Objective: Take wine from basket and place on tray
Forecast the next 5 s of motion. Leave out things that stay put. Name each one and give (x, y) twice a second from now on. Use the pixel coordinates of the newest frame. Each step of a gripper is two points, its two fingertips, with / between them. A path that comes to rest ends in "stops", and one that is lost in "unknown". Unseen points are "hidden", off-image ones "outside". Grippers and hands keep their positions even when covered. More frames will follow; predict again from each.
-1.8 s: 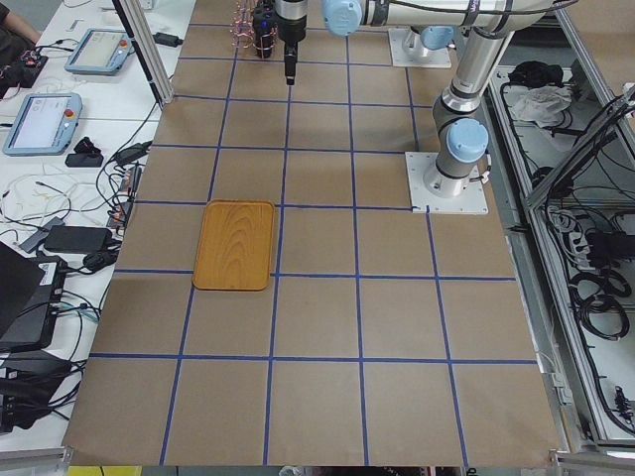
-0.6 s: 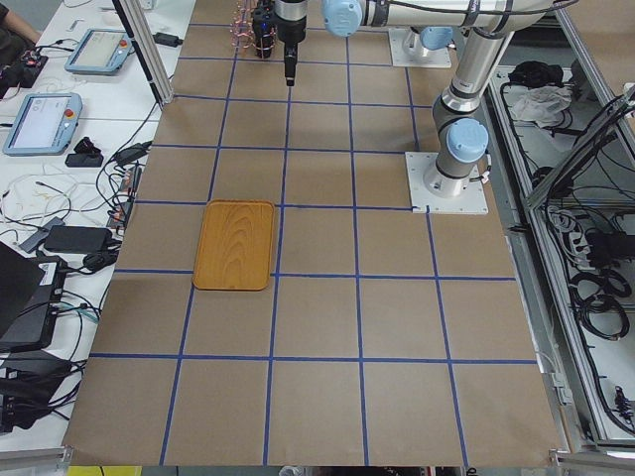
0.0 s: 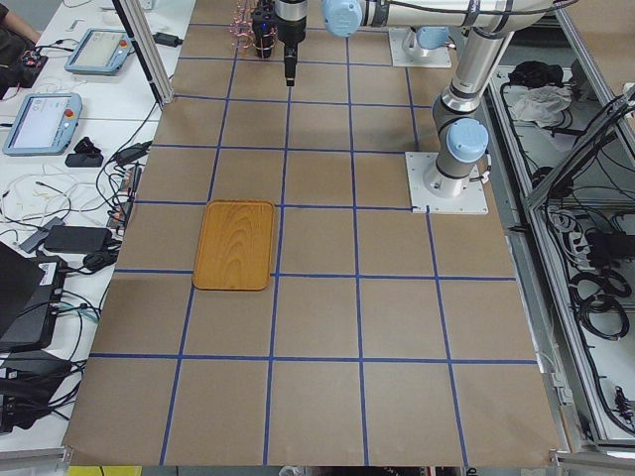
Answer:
black robot gripper: (290, 85)/(290, 78) (290, 86)/(290, 79) (290, 86)/(290, 79) (291, 86)/(291, 80) (291, 87)/(291, 80) (291, 87)/(291, 80) (291, 87)/(291, 80) (291, 87)/(291, 80) (288, 95)/(289, 87) (285, 103)/(287, 95) (283, 111)/(285, 102)

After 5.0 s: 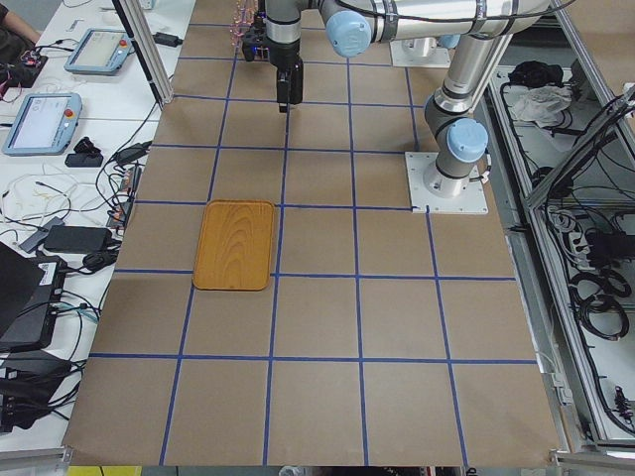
black robot gripper: (283, 111)/(285, 102) (284, 111)/(285, 103) (285, 112)/(286, 103) (285, 113)/(286, 104) (284, 100)/(286, 91) (282, 79)/(286, 70) (284, 64)/(288, 56) (288, 53)/(292, 46) (291, 47)/(295, 41) (291, 52)/(295, 46) (291, 57)/(296, 52)

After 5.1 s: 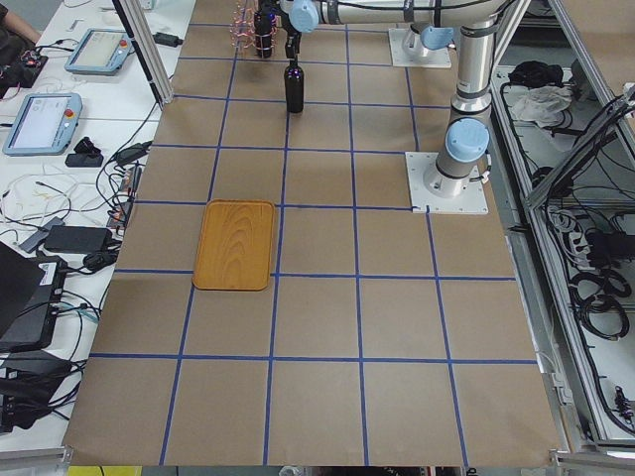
dark wine bottle: (295, 85) (280, 90) (265, 95) (251, 118) (239, 161) (228, 199) (229, 214) (228, 218) stops
black robot gripper: (291, 58)/(296, 53) (276, 62)/(281, 58) (260, 67)/(267, 63) (245, 89)/(252, 85) (230, 134)/(238, 129) (218, 173)/(226, 168) (217, 190)/(225, 185) (214, 197)/(223, 189) (213, 197)/(222, 186) (235, 169)/(241, 158) (256, 135)/(258, 125)

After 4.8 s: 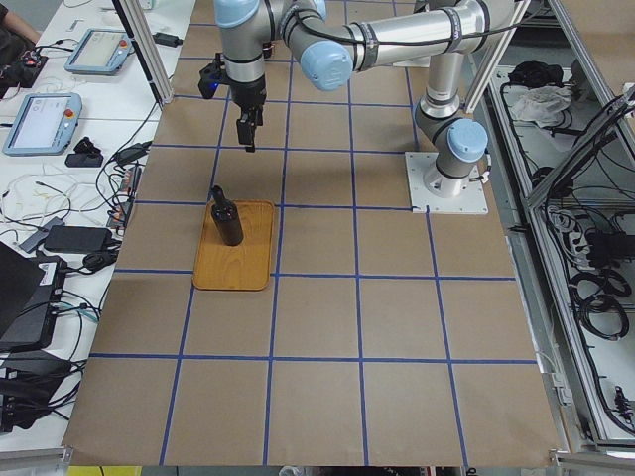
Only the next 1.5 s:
black robot gripper: (249, 151)/(252, 140) (267, 108)/(269, 99) (276, 83)/(277, 74) (283, 64)/(284, 57)

